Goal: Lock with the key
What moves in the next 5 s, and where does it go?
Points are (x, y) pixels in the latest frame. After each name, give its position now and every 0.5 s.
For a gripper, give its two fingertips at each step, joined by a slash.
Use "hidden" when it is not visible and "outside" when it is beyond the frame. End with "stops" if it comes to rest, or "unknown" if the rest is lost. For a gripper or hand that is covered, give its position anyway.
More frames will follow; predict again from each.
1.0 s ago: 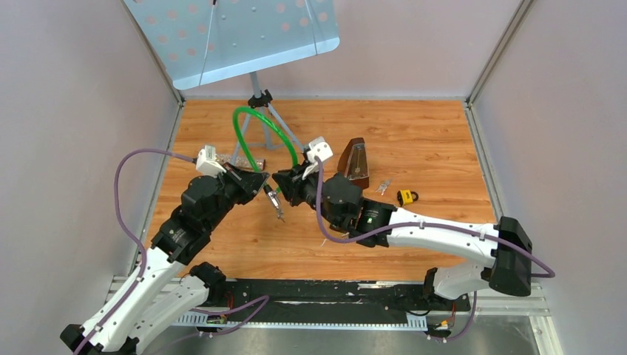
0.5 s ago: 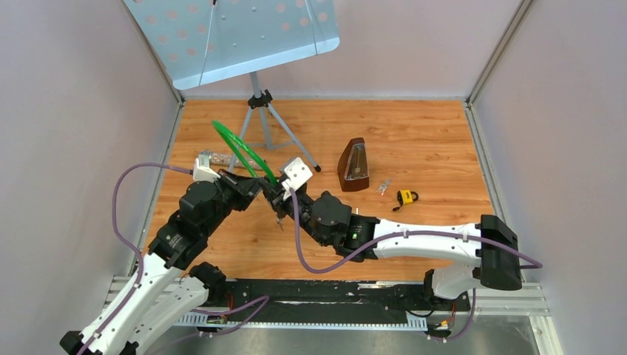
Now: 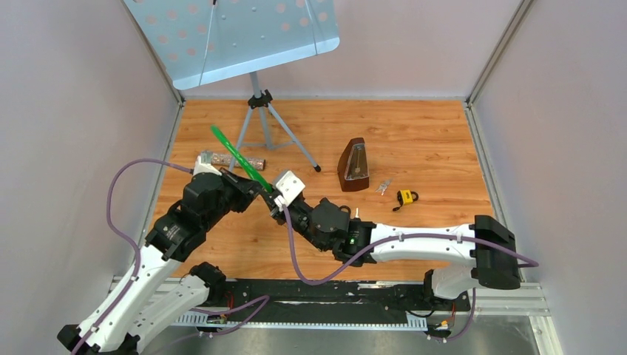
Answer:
green cable lock: (245, 165) (244, 163) (245, 166) (258, 159) (261, 155) (261, 153) (261, 153) (257, 153) stops
small silver keys: hidden hidden (276, 229) (283, 227) (284, 226) (284, 225) (286, 225) hidden (280, 217) stops
robot's right gripper: (259, 186)/(262, 183) (256, 185)/(259, 182) (258, 187)/(261, 185) (258, 190)/(279, 174) (274, 210)/(289, 194) (277, 213)/(286, 207) (279, 214)/(280, 213) (277, 208)/(278, 207) (279, 218)/(301, 200) (275, 218)/(285, 209) (271, 212)/(273, 211)

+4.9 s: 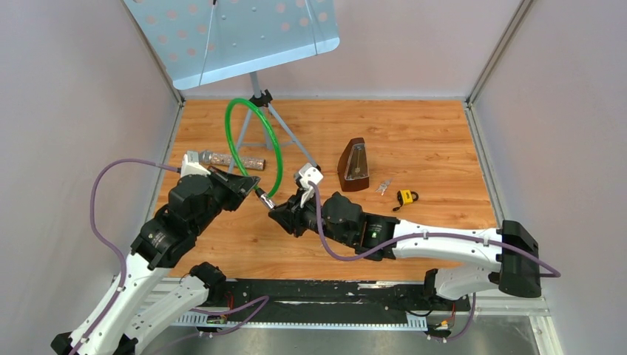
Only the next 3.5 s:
green cable lock: (254, 150) (254, 150) (261, 166) (268, 214) (271, 218) stops
small silver keys: (274, 210) (285, 223) (297, 224) (298, 223) hidden hidden (274, 226) (274, 226)
robot's left gripper: (257, 178)/(257, 178) (253, 177)/(253, 177) (255, 194)/(255, 194) (251, 235)/(251, 235) (244, 239)/(260, 225) (225, 230)/(245, 210) (202, 214)/(228, 200) (180, 210)/(213, 205)
robot's right gripper: (271, 212)/(273, 209) (286, 226)/(287, 225) (297, 228)/(298, 227) (297, 225)/(298, 224) (293, 218)/(294, 217) (269, 213)/(271, 213) (277, 208)/(295, 203) (387, 176)/(417, 179)

